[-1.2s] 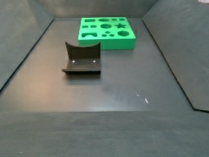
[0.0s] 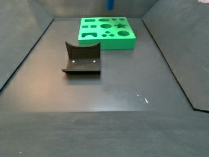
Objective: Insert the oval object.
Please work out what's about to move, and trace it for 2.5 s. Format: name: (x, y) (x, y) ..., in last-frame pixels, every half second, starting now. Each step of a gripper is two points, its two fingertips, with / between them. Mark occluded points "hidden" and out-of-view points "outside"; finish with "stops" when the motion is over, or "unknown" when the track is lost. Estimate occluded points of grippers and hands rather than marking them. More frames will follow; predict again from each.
blue oval peg: (110, 2) (104, 7) (104, 8) (104, 9) (106, 11) (109, 14)
robot gripper: outside (108, 3)/(100, 2) (106, 5)/(102, 3) (105, 7)/(104, 4) (107, 11)/(106, 8) (109, 14)/(109, 12)

